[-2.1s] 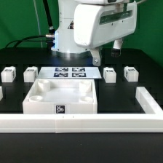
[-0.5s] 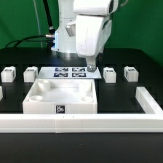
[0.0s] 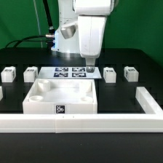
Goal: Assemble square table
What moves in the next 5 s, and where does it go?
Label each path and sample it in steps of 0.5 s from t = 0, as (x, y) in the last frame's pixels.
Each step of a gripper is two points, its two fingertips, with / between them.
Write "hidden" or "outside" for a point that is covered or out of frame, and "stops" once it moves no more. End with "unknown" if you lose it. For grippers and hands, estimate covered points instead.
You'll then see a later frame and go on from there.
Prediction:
white square tabletop: (61, 97) (61, 97) (61, 97) (61, 97) (61, 97) (61, 97) (64, 97) (77, 98) (94, 101) (111, 104) (111, 104)
gripper: (90, 71)/(91, 62) (85, 72)/(85, 63) (68, 77)/(68, 69) (65, 87)/(65, 76) (65, 91)/(67, 80) (66, 86)/(66, 85) (66, 86)/(66, 85) (80, 87)/(80, 86) (99, 90)/(99, 89) (106, 93)/(105, 92) (106, 96)/(104, 89)

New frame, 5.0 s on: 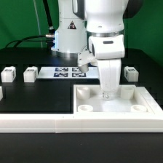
gripper: (106, 96)/(104, 89) (105, 98)/(103, 87) (101, 77)/(107, 70) (101, 75)/(111, 69) (108, 69)/(128, 66) (118, 71)/(140, 68) (126, 70)/(147, 68) (124, 68)/(145, 67) (120, 68)/(140, 68) (120, 70)/(141, 69) (120, 73)/(140, 72)

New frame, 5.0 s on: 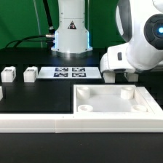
white table leg with tags: (131, 74) (131, 74) (129, 72) (127, 66) (128, 67) (130, 66) (131, 60) (132, 62) (133, 59) (136, 61) (138, 63)
gripper: (120, 73)/(140, 72) (124, 74)/(136, 73) (125, 74)/(134, 74) (123, 60)/(133, 60) (122, 68)/(131, 67) (124, 66)/(135, 65) (126, 59)/(137, 58) (125, 58)/(136, 57) (126, 56)/(138, 55) (129, 58)/(141, 56) (132, 59)/(145, 57)

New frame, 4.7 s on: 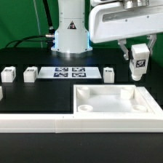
white table leg with tags: (139, 61) (138, 65) (138, 68) (140, 73) (140, 77) (140, 79) (140, 83) (140, 87) (141, 91) stops
gripper: (132, 59)/(145, 57) (129, 62)/(142, 60) (131, 66)/(144, 64) (131, 70)/(144, 68) (131, 73)/(145, 71) (131, 76)/(144, 74) (132, 80)/(146, 78) (132, 83)/(146, 81) (131, 89)/(145, 87) (132, 89)/(146, 87) (124, 90)/(153, 87)

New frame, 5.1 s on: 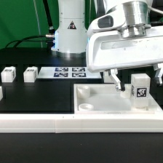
gripper: (124, 90)/(153, 87) (125, 81)/(156, 76) (126, 85)/(156, 80) (123, 84)/(154, 78) (129, 82)/(160, 80) (127, 83)/(159, 80) (125, 84)/(157, 81) (129, 84)/(152, 82) (132, 83)/(147, 83) (132, 82)/(145, 83) (138, 81)/(144, 84)

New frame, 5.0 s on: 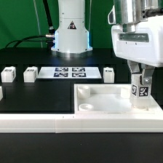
gripper: (138, 81)/(144, 84) (137, 80)/(146, 85) (129, 82)/(156, 85) (128, 84)/(159, 85) (123, 86)/(154, 83) (126, 86)/(150, 83) (131, 85)/(145, 84) (133, 84)/(147, 85) (138, 83)/(148, 86) (138, 82)/(148, 86) (130, 81)/(159, 87)

